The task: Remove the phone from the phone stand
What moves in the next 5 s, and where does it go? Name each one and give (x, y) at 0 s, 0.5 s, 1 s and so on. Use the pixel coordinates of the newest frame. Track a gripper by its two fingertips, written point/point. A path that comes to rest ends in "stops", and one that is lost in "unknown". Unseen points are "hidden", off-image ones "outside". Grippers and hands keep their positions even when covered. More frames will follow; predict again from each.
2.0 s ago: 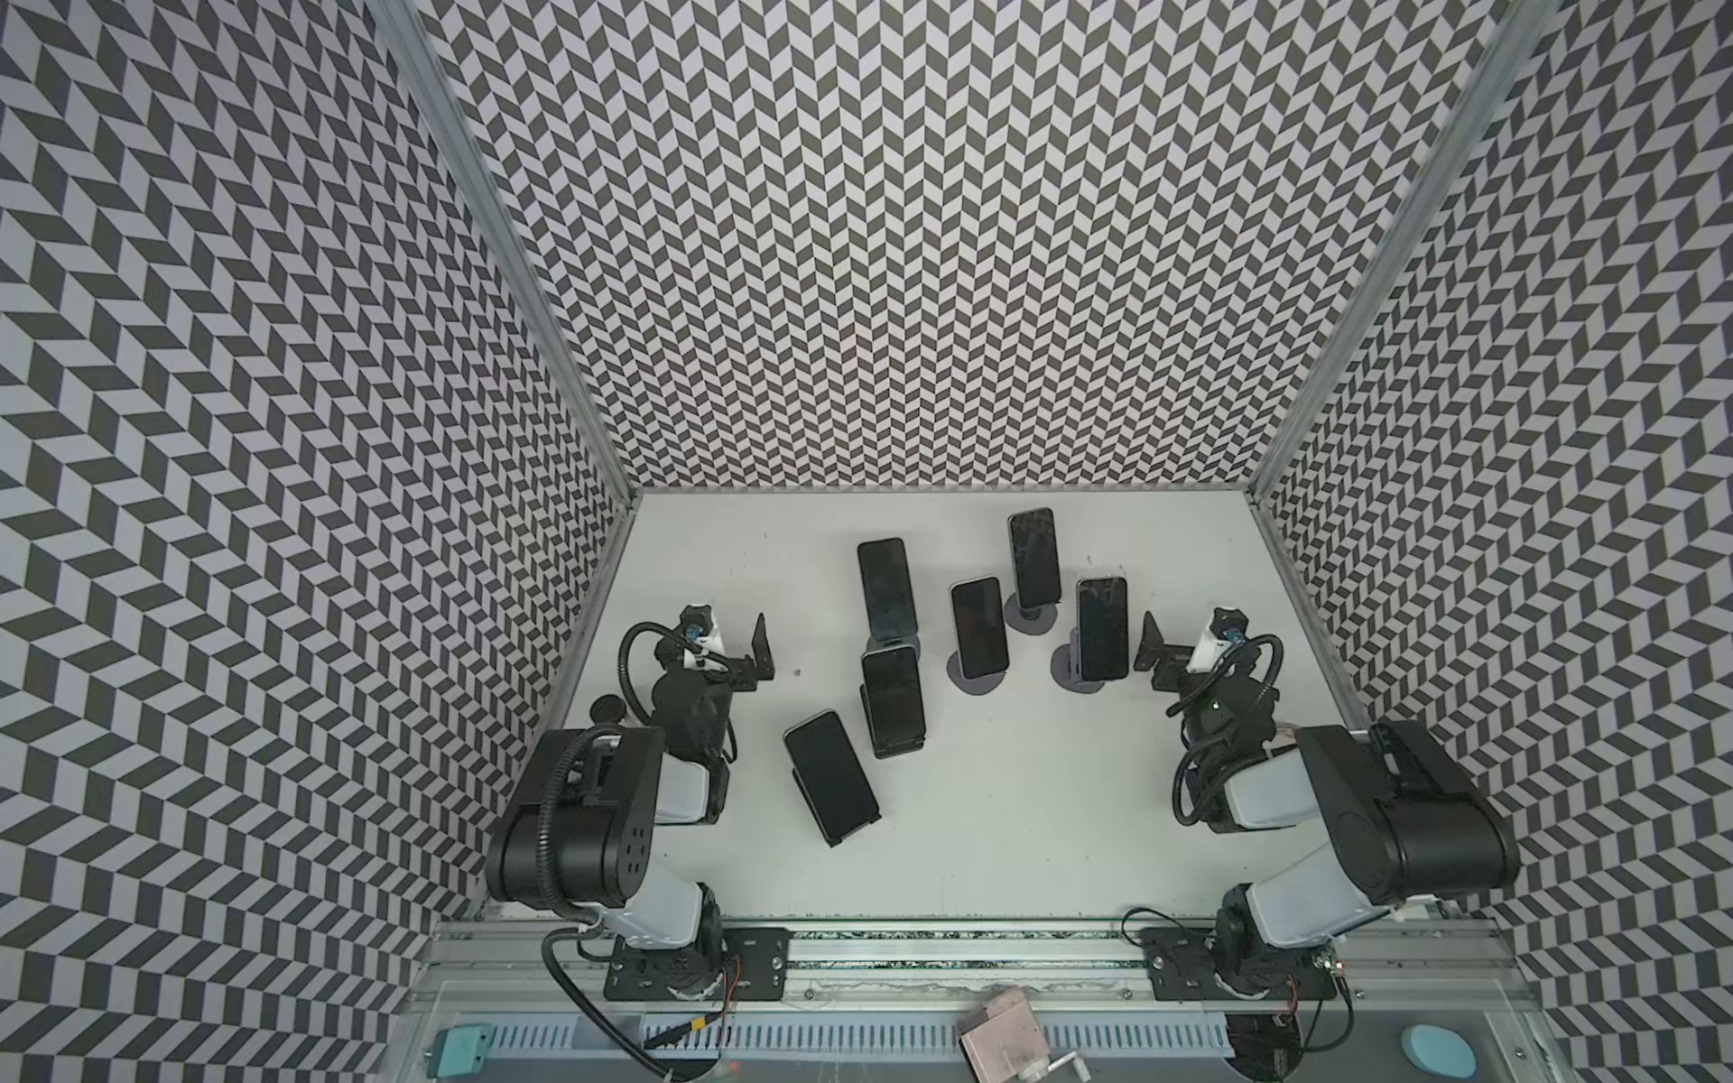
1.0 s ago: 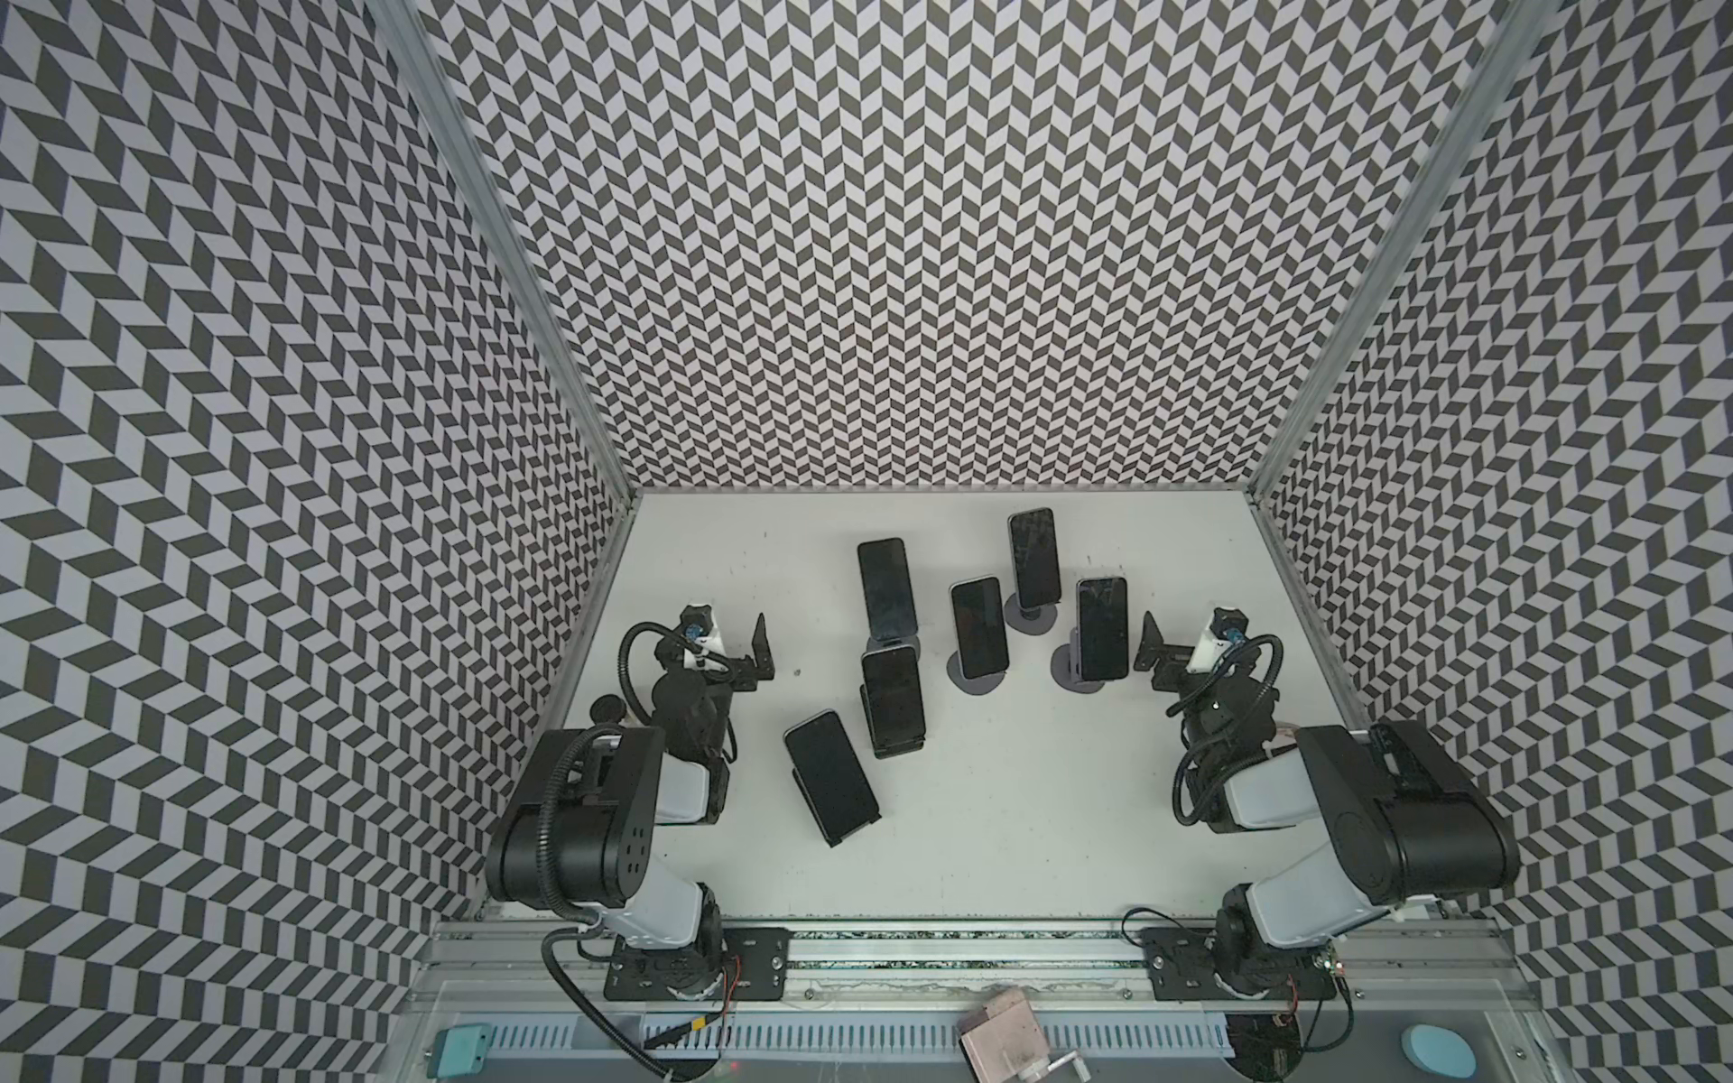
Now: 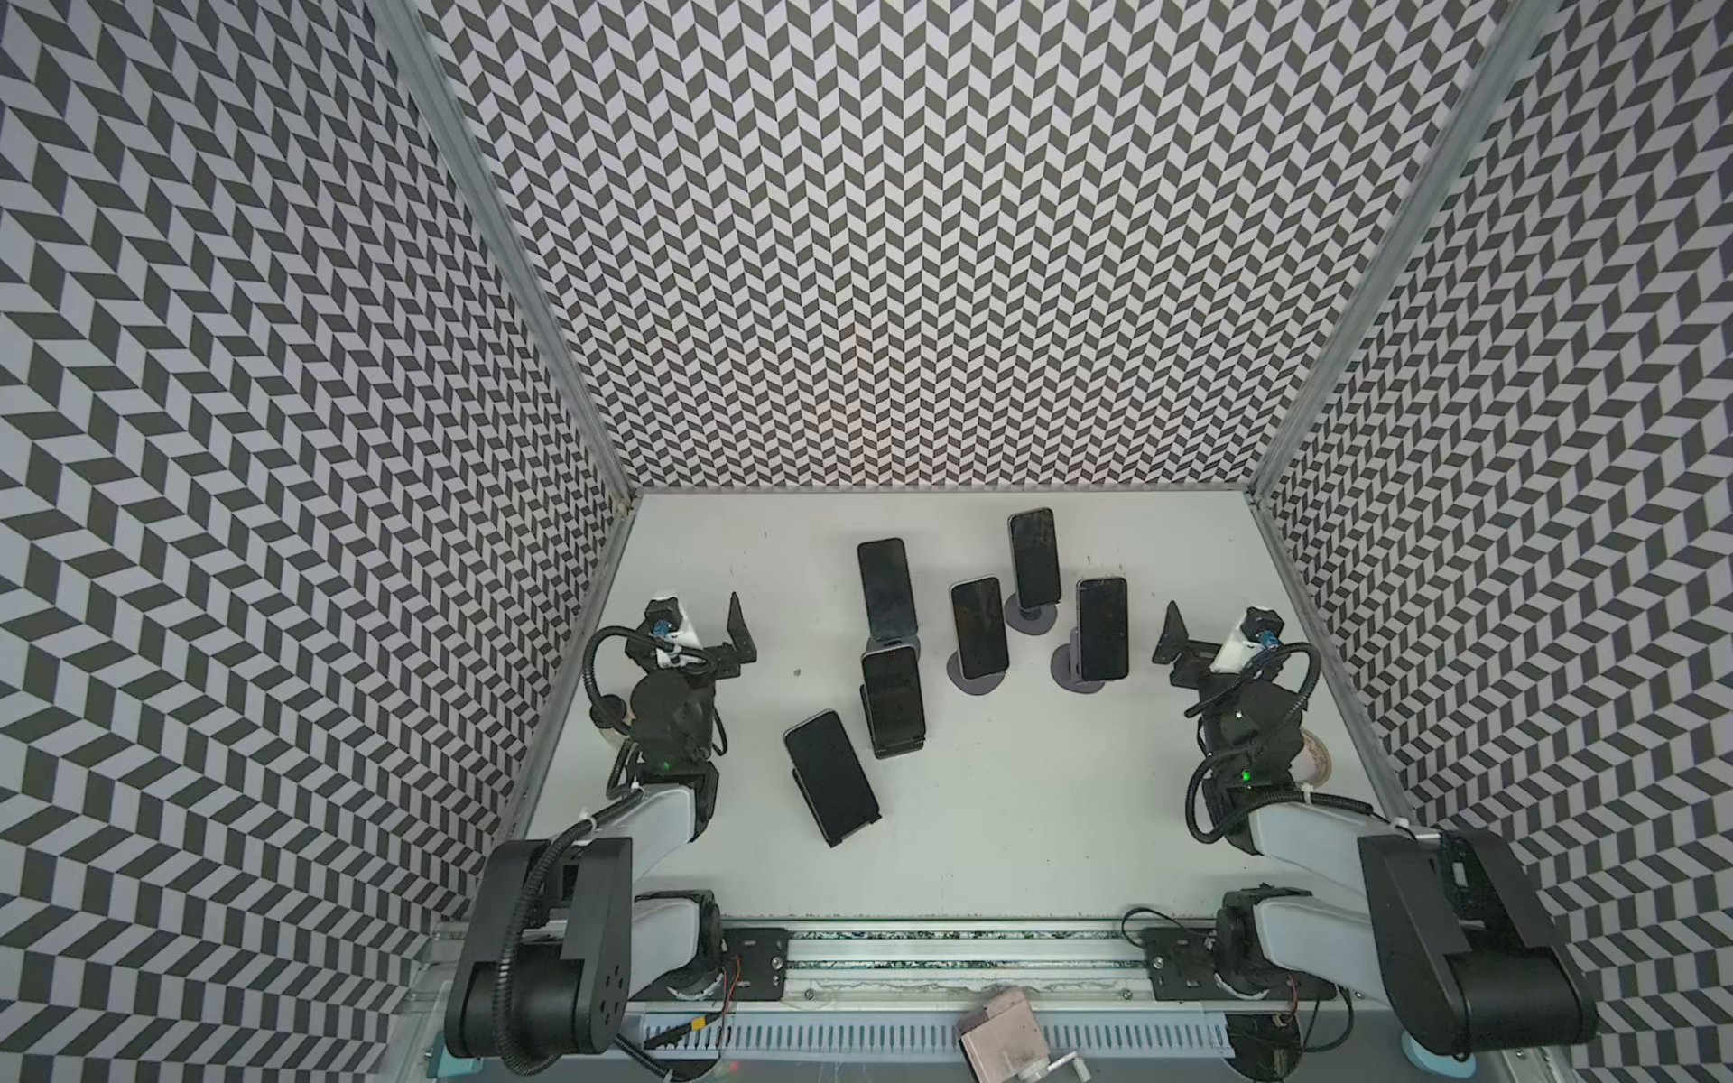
left gripper: (734, 593)/(658, 596) (741, 526)/(655, 531) (807, 524)/(722, 518) (916, 616)/(850, 588) (1024, 709)/(977, 659) stops
right gripper: (1173, 598)/(1248, 609) (1174, 552)/(1254, 561) (1162, 528)/(1234, 530) (1134, 570)/(1186, 562) (1107, 612)/(1138, 594) (1094, 616)/(1129, 598) (1086, 611)/(1127, 596) stops

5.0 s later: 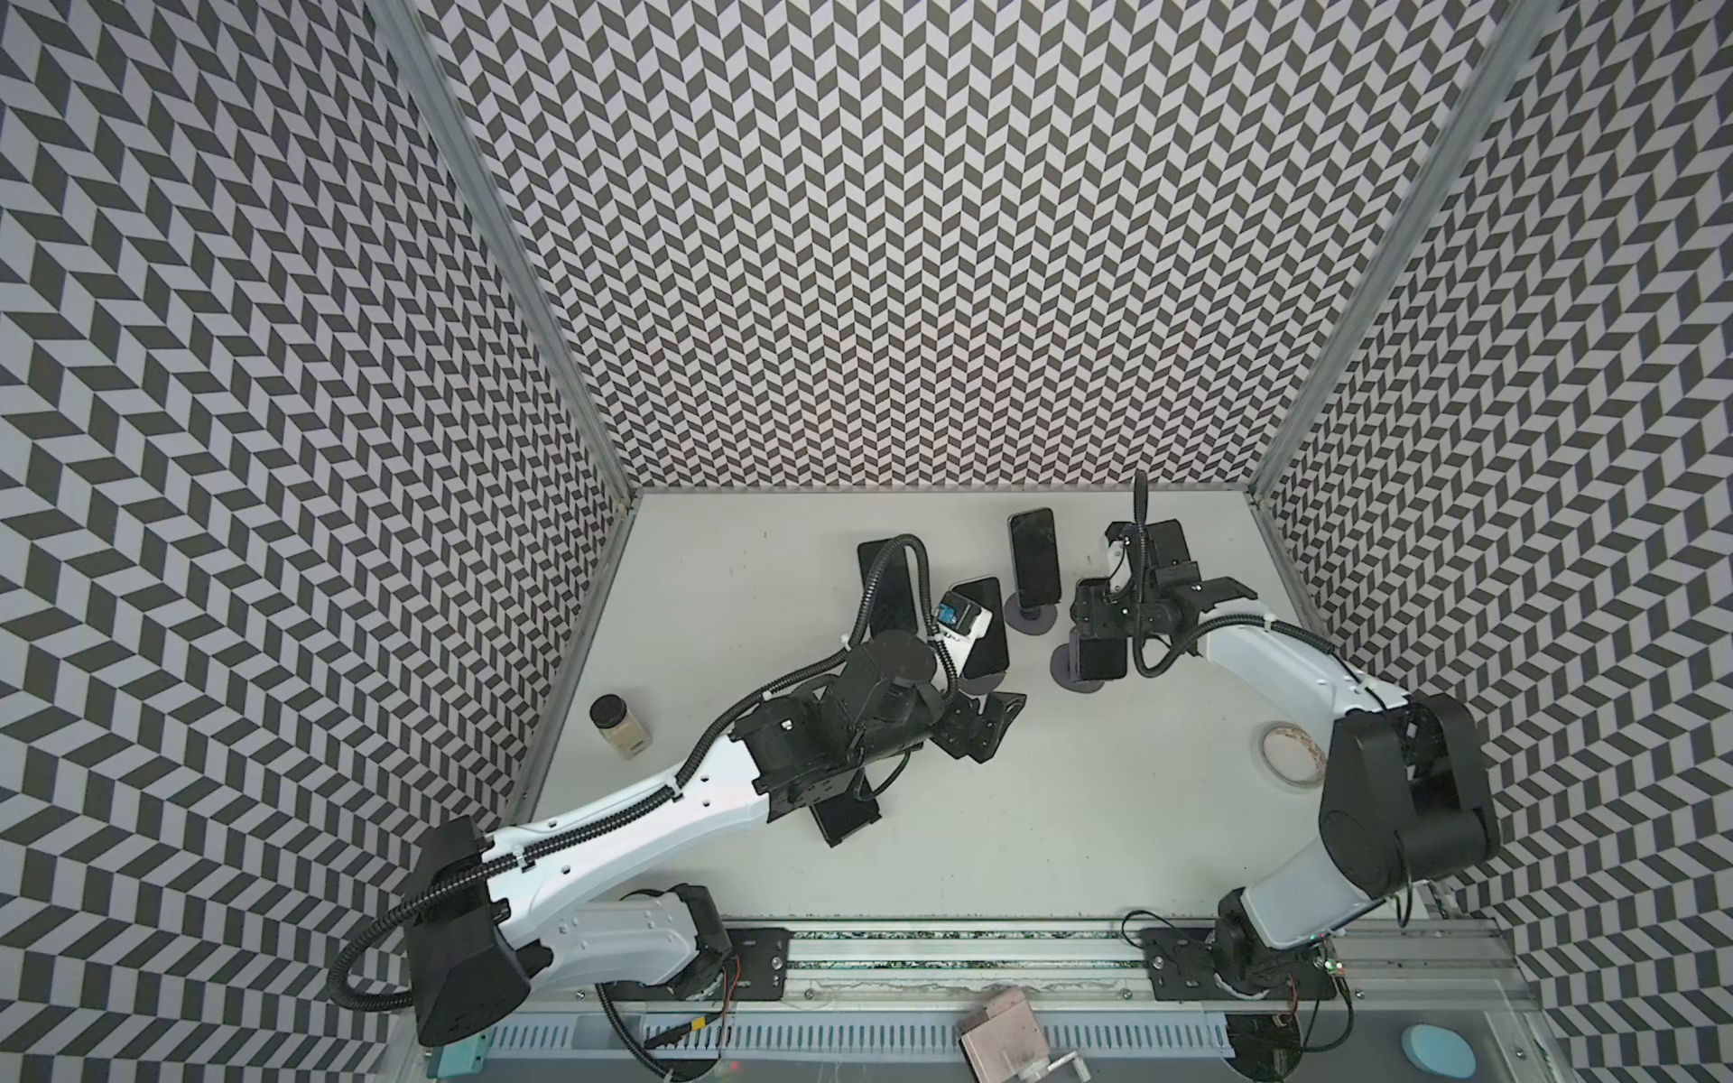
black smartphone: (1102, 628) (1102, 627) (1103, 621) (1104, 615) (1103, 616) (1098, 628) (1094, 647) (1090, 697) (1075, 761) (1053, 788) (1032, 796)
left gripper: (1026, 696)/(988, 661) (1026, 695)/(987, 660) (1023, 692)/(983, 658) (1020, 689)/(978, 656) (1016, 690)/(971, 657) (1010, 692)/(960, 662) (1003, 695)/(952, 666) (989, 705)/(930, 675) (961, 715)/(902, 690) (940, 734)/(880, 704) (915, 753)/(850, 715)
right gripper: (1075, 612)/(1126, 606) (1075, 611)/(1127, 606) (1076, 605)/(1128, 601) (1077, 599)/(1129, 596) (1076, 599)/(1127, 597) (1070, 612)/(1125, 609) (1065, 631)/(1122, 628) (1058, 678)/(1117, 676) (1045, 742)/(1105, 739) (1024, 769)/(1080, 766) (1002, 777)/(1061, 774)

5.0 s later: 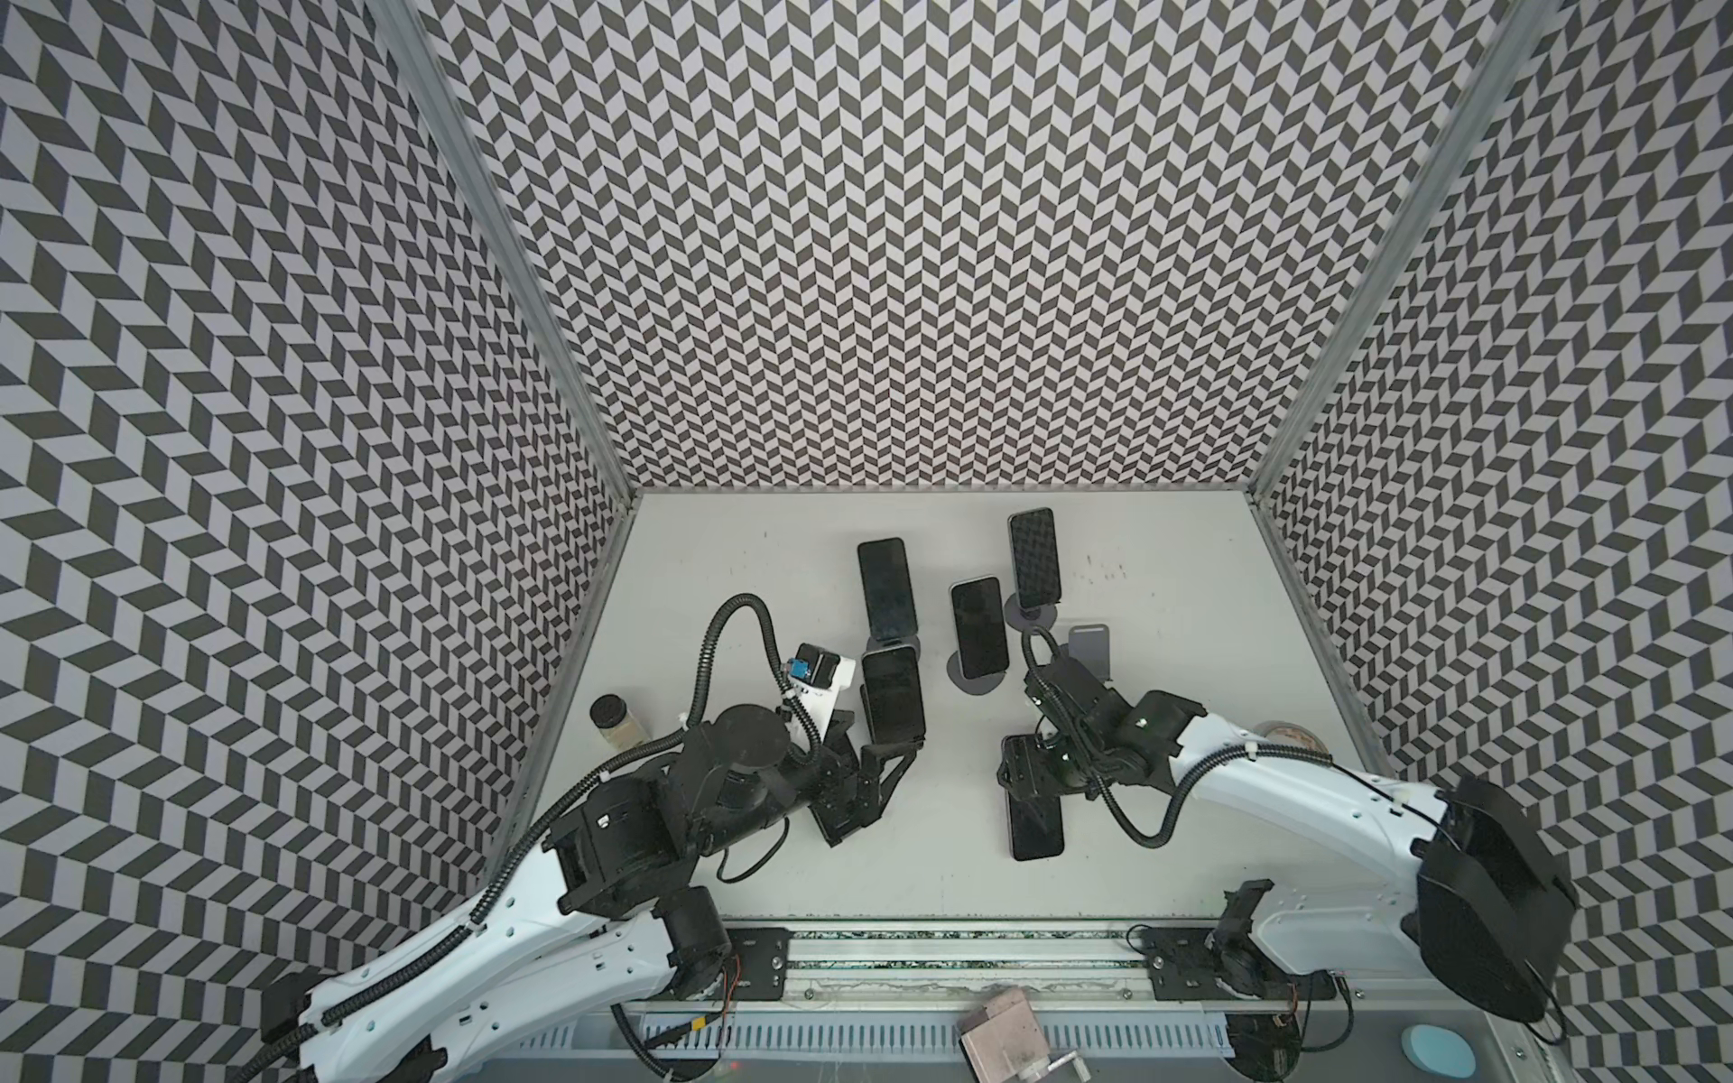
black smartphone: (1032, 796) (978, 786) (973, 795) (975, 804) stops
left gripper: (915, 753)/(850, 715) (872, 773)/(812, 730) (848, 803)/(796, 748) (846, 823)/(795, 762) (850, 832)/(800, 766) (850, 835)/(800, 767) (848, 837)/(798, 769) (850, 827)/(800, 762) (861, 803)/(808, 745) (901, 747)/(847, 699) (981, 688)/(936, 655)
right gripper: (1002, 777)/(1061, 774) (949, 767)/(1008, 764) (941, 776)/(1003, 773) (941, 785)/(1005, 782) (942, 791)/(1007, 790) (941, 794)/(1008, 794) (935, 798)/(1013, 798) (932, 798)/(1019, 797) (941, 790)/(1023, 785) (1003, 755)/(1037, 717) (1066, 723)/(1068, 680)

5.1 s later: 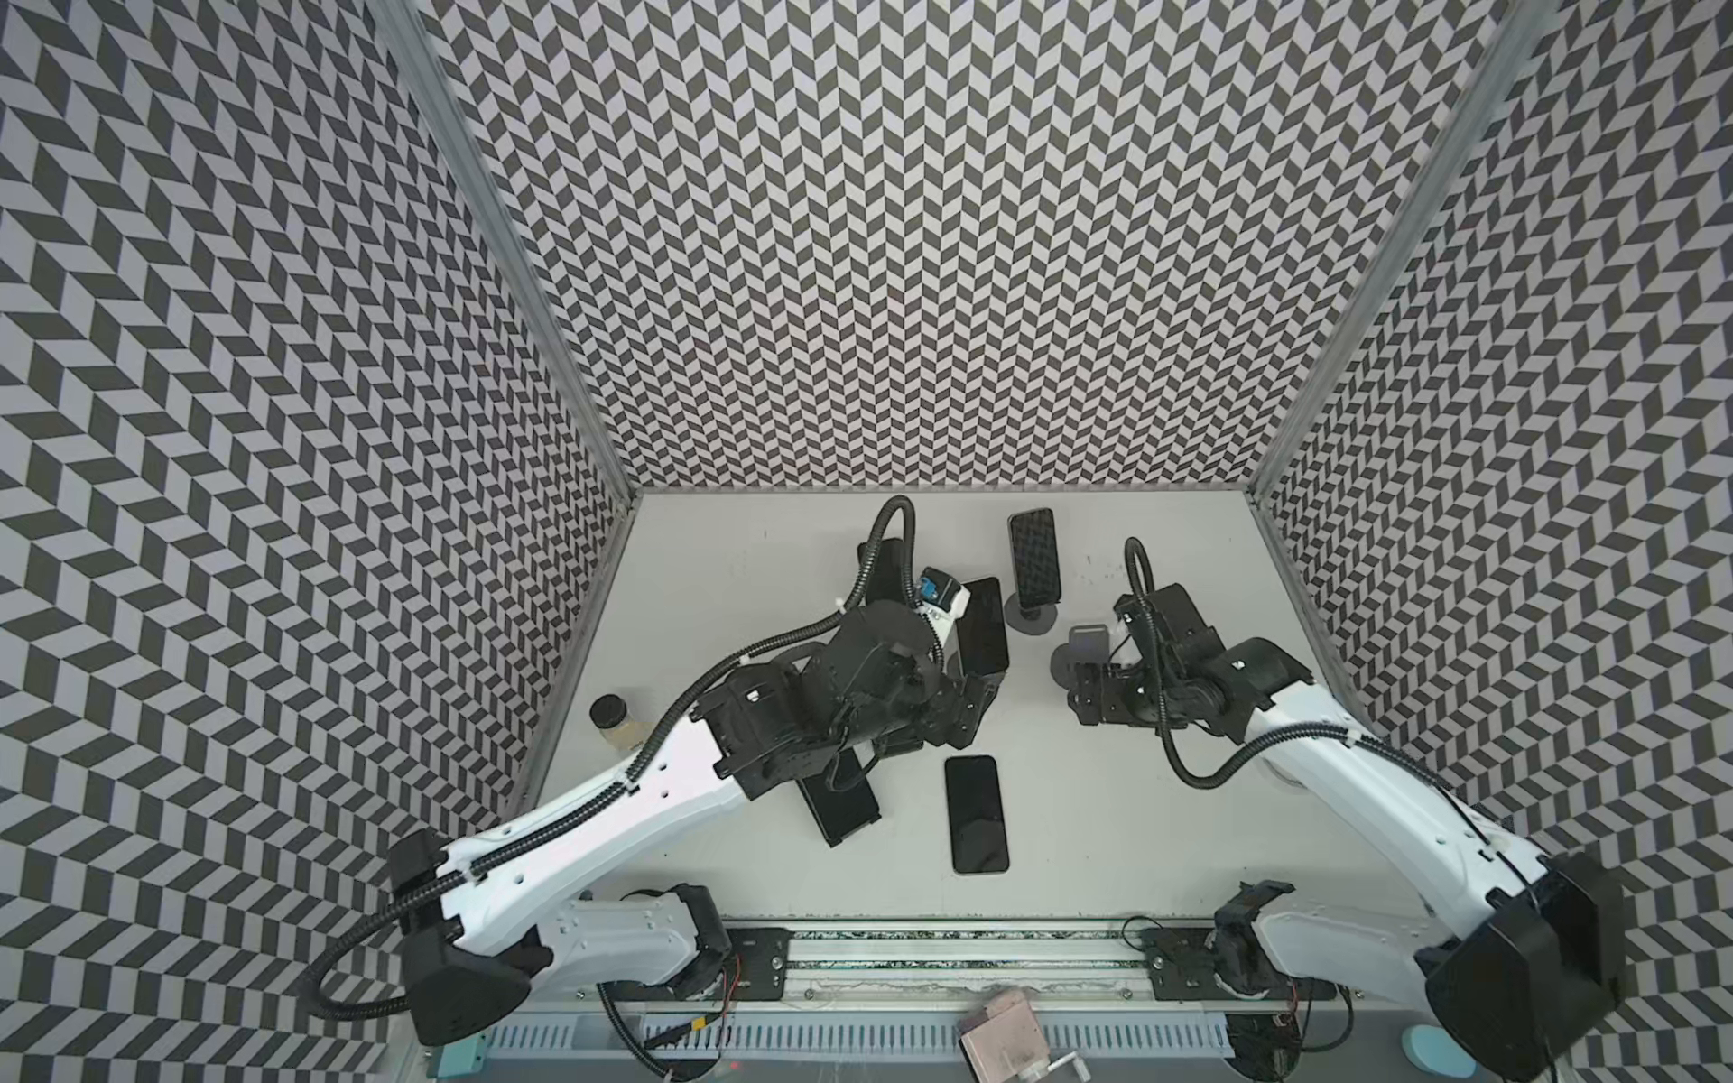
grey round-based phone stand: (1083, 658) (1083, 658) (1083, 658) (1083, 658) (1083, 658) (1083, 658) (1083, 658) (1089, 654) (1102, 646) (1116, 634) (1131, 609)
left gripper: (999, 677)/(956, 647) (1046, 669)/(1006, 639) (1065, 657)/(1026, 633) (1075, 660)/(1040, 633) (1061, 677)/(1025, 648) (1048, 676)/(1009, 649) (1043, 666)/(1000, 642) (1030, 656)/(983, 638) (1021, 653)/(971, 637) (1012, 651)/(961, 637) (1008, 654)/(957, 639)
right gripper: (1078, 717)/(1075, 674) (1110, 724)/(1102, 684) (1104, 725)/(1096, 687) (1082, 700)/(1081, 663) (1059, 673)/(1078, 638) (1057, 658)/(1093, 634) (1062, 643)/(1107, 634) (1073, 631)/(1116, 630) (1088, 619)/(1129, 620) (1103, 604)/(1143, 607) (1118, 579)/(1159, 584)

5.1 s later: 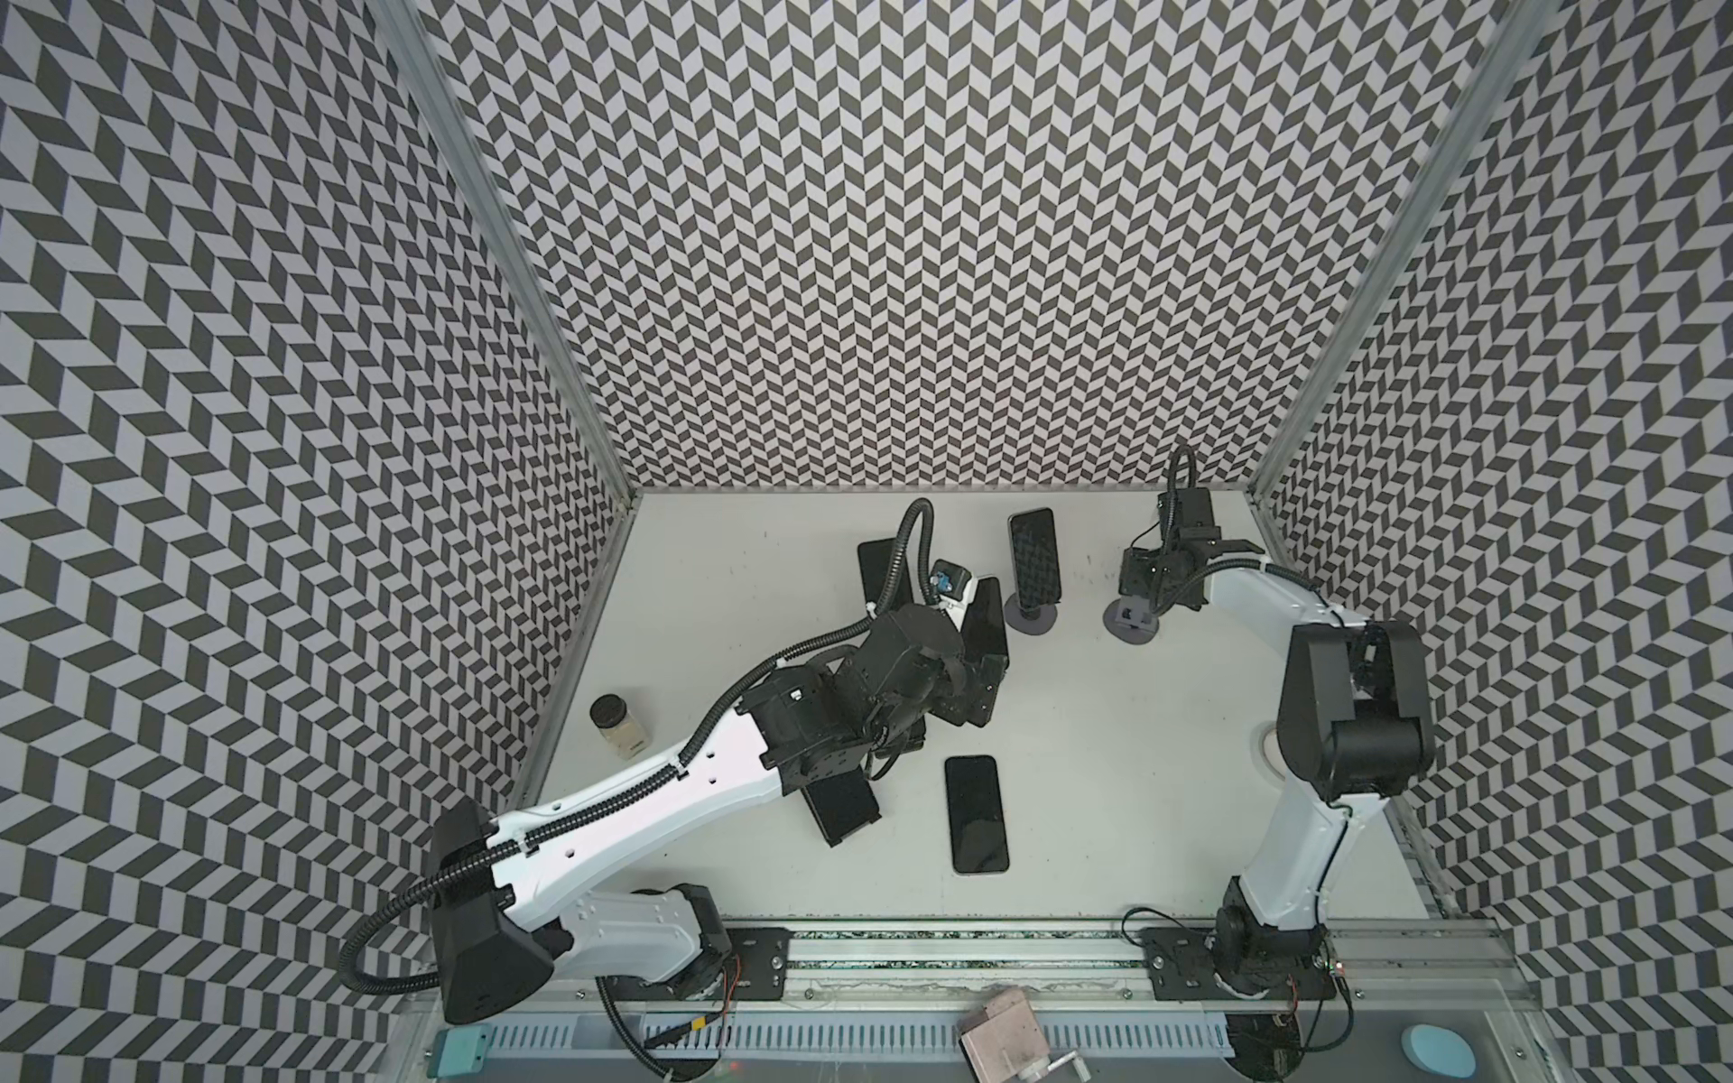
grey round-based phone stand: (1135, 604) (1137, 569) (1137, 568) (1137, 571) hidden (1137, 571) stops
left gripper: (1007, 655)/(956, 639) (1002, 658)/(953, 639) (1001, 657)/(953, 639) (999, 655)/(953, 639) (983, 631)/(937, 625) (883, 699)/(856, 688) (830, 772)/(802, 746) (802, 790)/(770, 768) (784, 766)/(745, 751) (776, 756)/(735, 745) (773, 754)/(732, 745)
right gripper: (1121, 574)/(1162, 579) (1124, 541)/(1164, 547) (1125, 534)/(1167, 541) (1132, 525)/(1173, 536) (1061, 577)/(1070, 539) (934, 669)/(969, 644) (855, 786)/(863, 746) (821, 820)/(834, 767) (808, 805)/(853, 758) (798, 797)/(858, 758) (794, 793)/(858, 758)

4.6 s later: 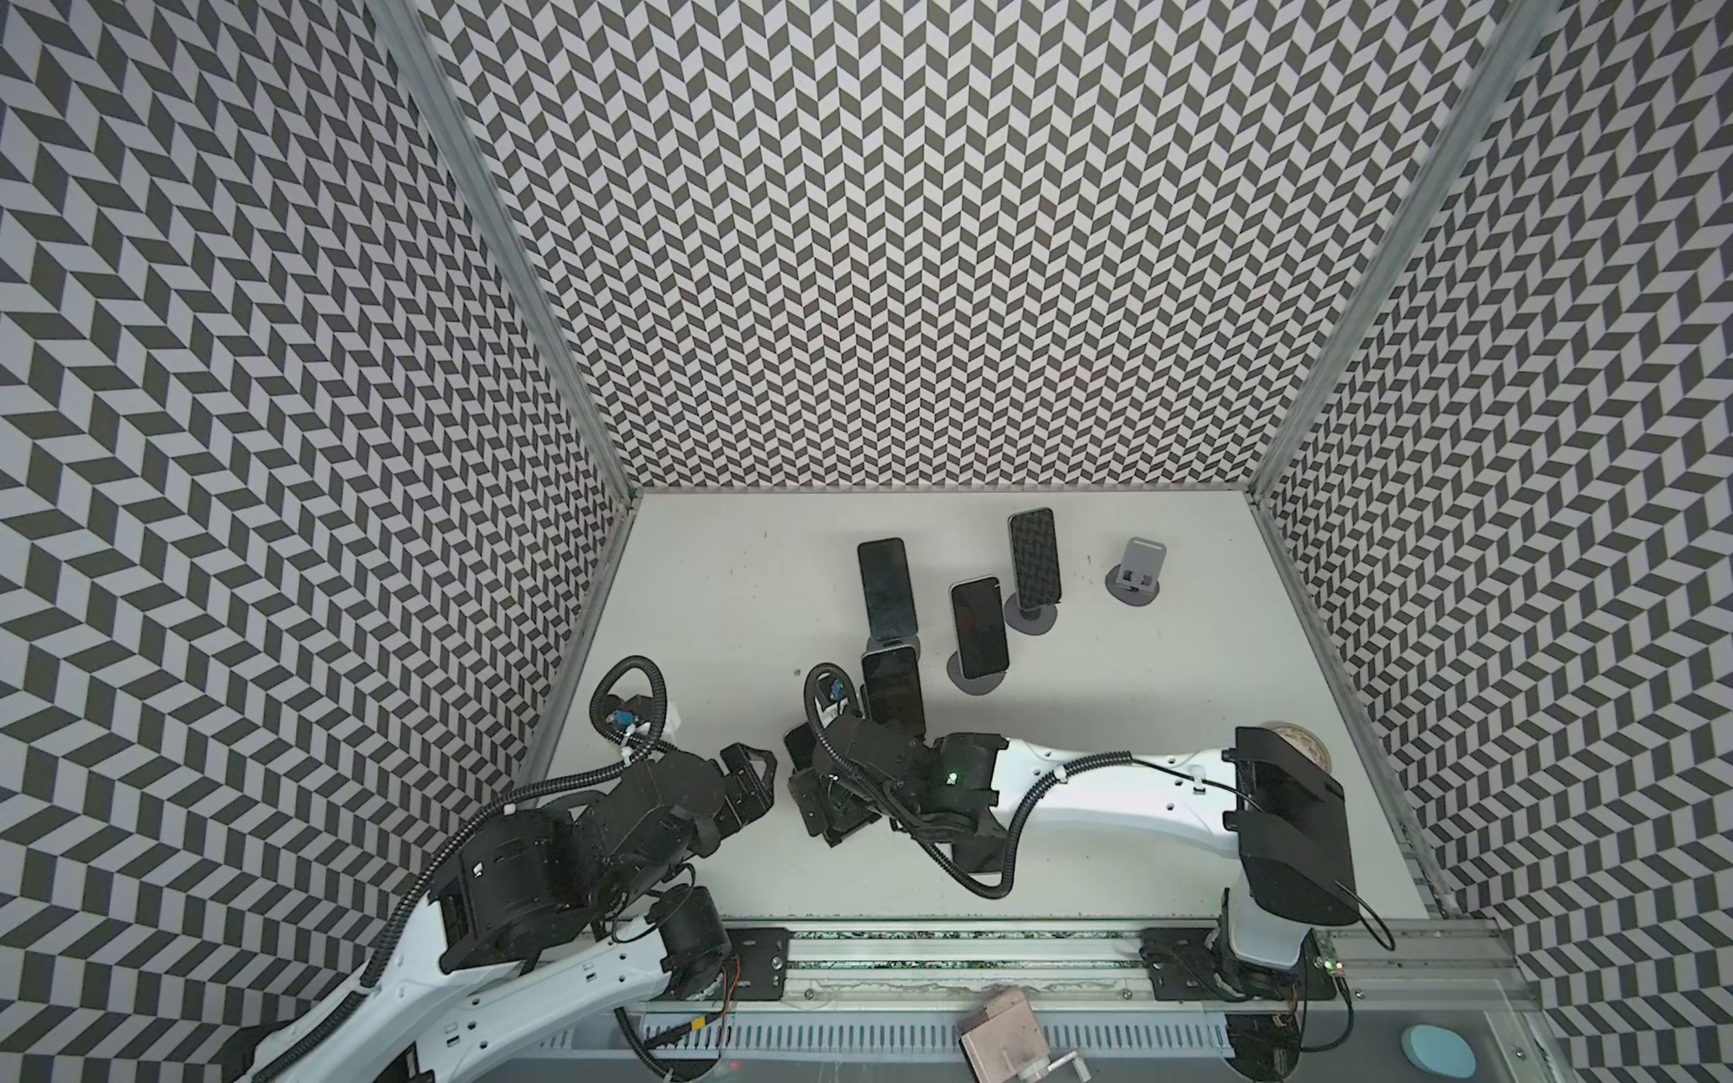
right gripper: (796, 796)/(858, 758) (794, 792)/(858, 758) (791, 789)/(858, 758) (796, 788)/(858, 760) (802, 788)/(858, 761) (802, 788)/(858, 761) (802, 788)/(858, 761) (802, 788)/(858, 761) (798, 781)/(857, 755) (797, 772)/(860, 747) (832, 774)/(894, 754)

